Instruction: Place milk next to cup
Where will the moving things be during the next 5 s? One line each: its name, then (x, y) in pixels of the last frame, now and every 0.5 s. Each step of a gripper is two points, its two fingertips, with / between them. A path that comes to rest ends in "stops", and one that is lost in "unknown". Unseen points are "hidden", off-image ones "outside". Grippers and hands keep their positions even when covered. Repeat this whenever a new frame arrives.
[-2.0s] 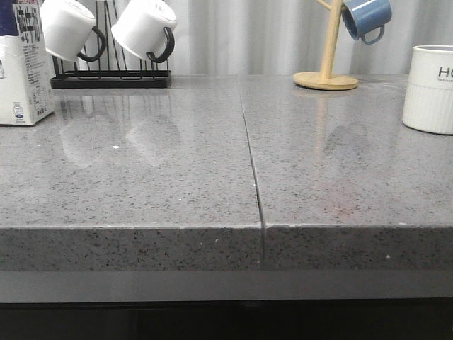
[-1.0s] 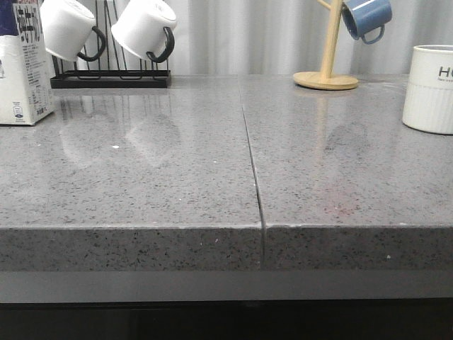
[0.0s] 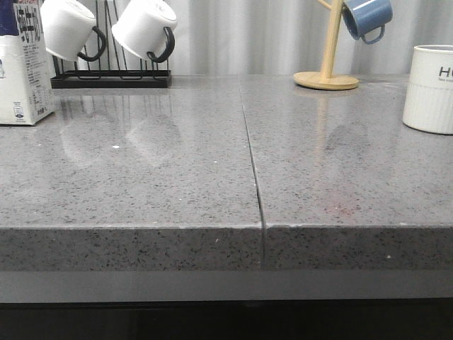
cream HOME mug: (442, 90) (442, 90) (442, 90) (442, 90) (441, 89) (380, 76) (297, 64) (280, 79) (263, 94) stops
robot's right gripper: outside outside outside outside outside (451, 64)/outside (313, 52)/(316, 52) (295, 82)/(297, 82) (290, 83)/(302, 83) (310, 96)/(323, 96) (396, 50)/(396, 50)

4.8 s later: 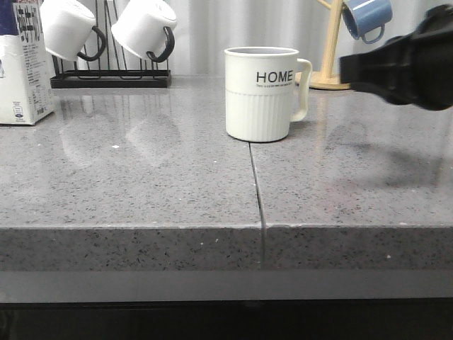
blue and white milk carton: (14, 59) (14, 59) (14, 59) (14, 59) (14, 59) (14, 59) (14, 59) (14, 59) (16, 58) (40, 51) (133, 46)
robot's left gripper: outside outside outside outside outside outside outside outside outside/(26, 55) (4, 34)/(42, 31) (124, 27)/(160, 23)
robot's right gripper: (354, 73)/(358, 73) outside outside outside outside stops

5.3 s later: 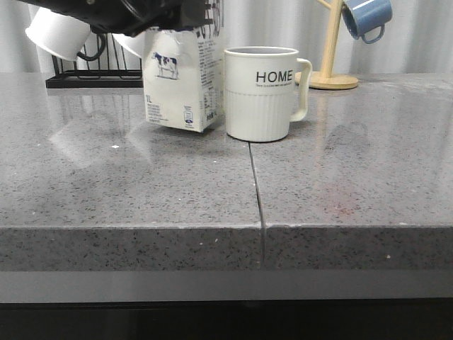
robot's left gripper: (169, 38)/(206, 33) (165, 39)/(217, 32) (139, 41)/(195, 34) outside outside outside outside outside outside stops

